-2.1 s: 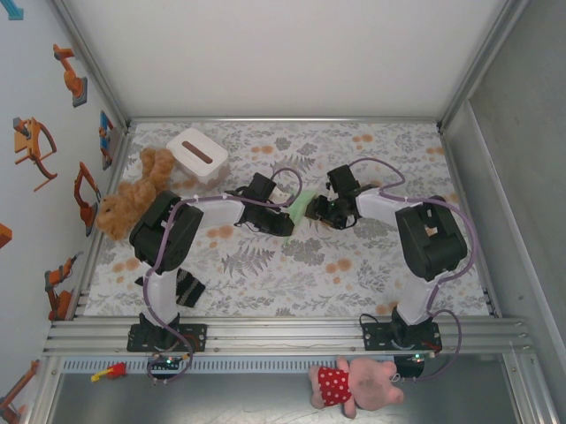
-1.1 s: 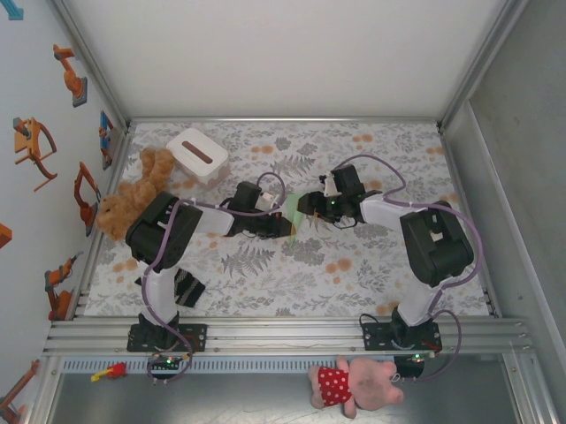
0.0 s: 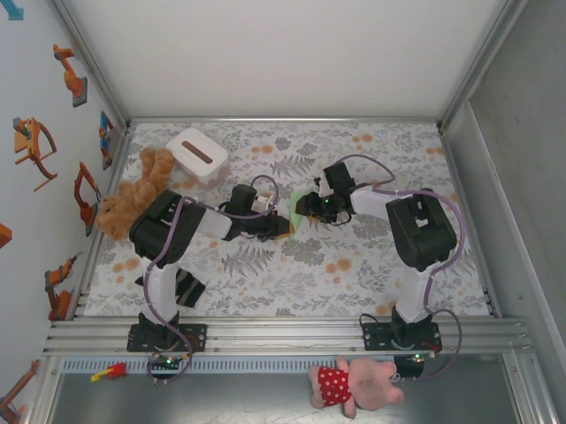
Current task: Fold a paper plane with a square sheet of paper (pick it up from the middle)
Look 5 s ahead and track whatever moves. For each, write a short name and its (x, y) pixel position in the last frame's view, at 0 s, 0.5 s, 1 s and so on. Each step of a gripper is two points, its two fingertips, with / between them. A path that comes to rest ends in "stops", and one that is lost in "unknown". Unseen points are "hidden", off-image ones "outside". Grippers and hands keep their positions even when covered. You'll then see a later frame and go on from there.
robot's right gripper: (297, 212)/(308, 216) (297, 212)/(309, 217) (297, 212)/(309, 217) (297, 211)/(309, 217) (297, 211)/(309, 217) (298, 211)/(309, 217) (299, 212)/(309, 217) (302, 214)/(310, 218) (301, 212)/(310, 216) (306, 204)/(313, 207) (297, 212)/(299, 213)

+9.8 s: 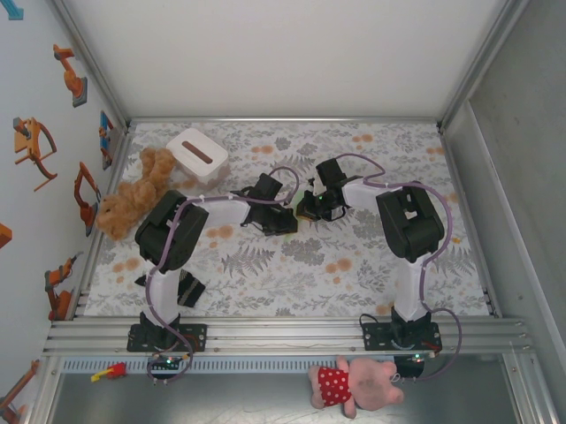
robot's left gripper: (296, 232)/(298, 232) (294, 236)/(296, 236) (292, 240)/(294, 239) (291, 244)/(293, 244) (290, 234)/(291, 234) (291, 228)/(291, 228) (289, 229)/(289, 229) (290, 228)/(290, 228) (293, 221)/(293, 221) stops

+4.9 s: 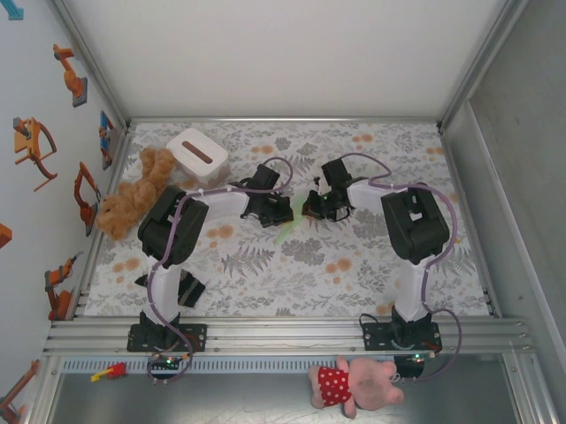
green paper plane: (295, 214) (296, 214) (294, 214) (293, 214) (292, 214) (294, 212) (294, 212) (294, 213) (294, 213) (294, 214) (280, 208)
robot's left gripper: (291, 221)/(292, 221) (291, 221)/(291, 221) (290, 219)/(293, 219) (287, 224)/(289, 223) (287, 224)/(288, 223) (288, 212)/(298, 210) (242, 210)/(268, 202) (222, 219)/(250, 213) (225, 214)/(253, 209) (235, 213)/(262, 206) (232, 209)/(256, 197)
robot's right gripper: (304, 214)/(304, 214) (322, 201)/(322, 201) (318, 199)/(319, 200) (302, 209)/(303, 209) (316, 198)/(317, 199) (328, 193)/(335, 197) (302, 207)/(316, 213) (286, 208)/(302, 215) (297, 213)/(307, 218) (300, 217)/(304, 219) (293, 203)/(294, 204)

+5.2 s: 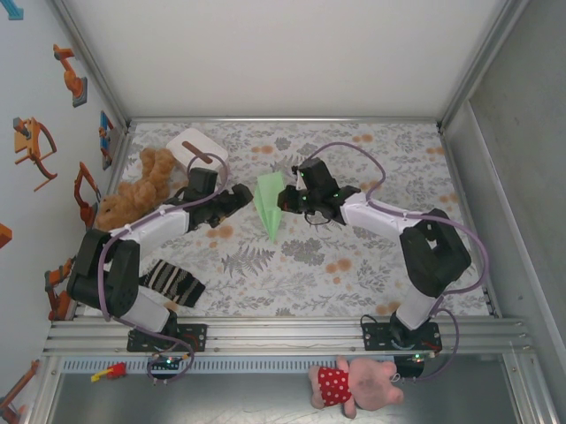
green paper plane: (270, 202) (270, 217) (280, 218) (282, 217) (282, 217) (283, 218) (284, 218) (286, 218) (285, 214) (284, 214) (282, 217)
robot's left gripper: (228, 212)/(250, 198) (224, 219)/(245, 205) (249, 225)/(263, 218) (267, 212)/(274, 209) (261, 211)/(269, 207) (265, 218)/(273, 214) (274, 216)/(280, 213) (277, 215)/(279, 214) (271, 210)/(272, 209) (268, 213)/(269, 213) (269, 215)/(269, 214)
robot's right gripper: (279, 202)/(279, 202) (277, 219)/(277, 219) (289, 217)/(289, 217) (289, 218)/(289, 219) (289, 218)/(289, 218) (290, 219)/(291, 219) (291, 219)/(291, 219) (292, 217)/(294, 218) (296, 214)/(296, 214) (296, 218)/(300, 220) (292, 218)/(301, 220)

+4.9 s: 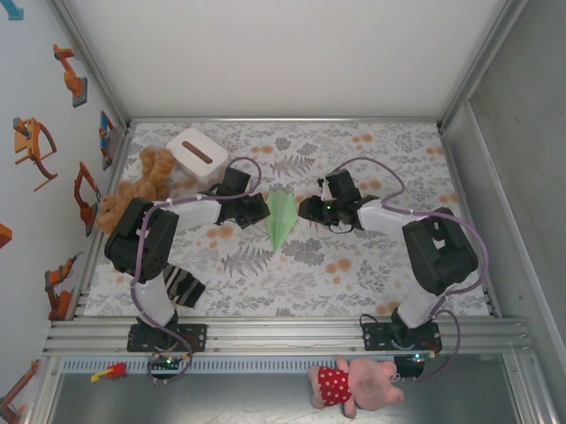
green paper plane: (282, 217) (281, 217) (280, 217) (281, 217) (286, 214) (294, 209) (297, 205) (300, 201) (302, 196) (307, 182) (308, 178)
robot's left gripper: (269, 215)/(269, 214) (269, 214)/(270, 214) (271, 214)/(272, 213) (271, 214)/(272, 213) (271, 214)/(272, 213) (250, 210)/(266, 202) (216, 217)/(244, 207) (213, 220)/(241, 210) stops
robot's right gripper: (299, 212)/(308, 215) (276, 227)/(287, 228) (274, 228)/(285, 230) (270, 225)/(281, 227) (277, 227)/(284, 229) (292, 223)/(292, 223) (306, 205)/(307, 205) (306, 211)/(311, 210) (305, 209)/(313, 209) (311, 193)/(321, 193) (311, 191)/(320, 191)

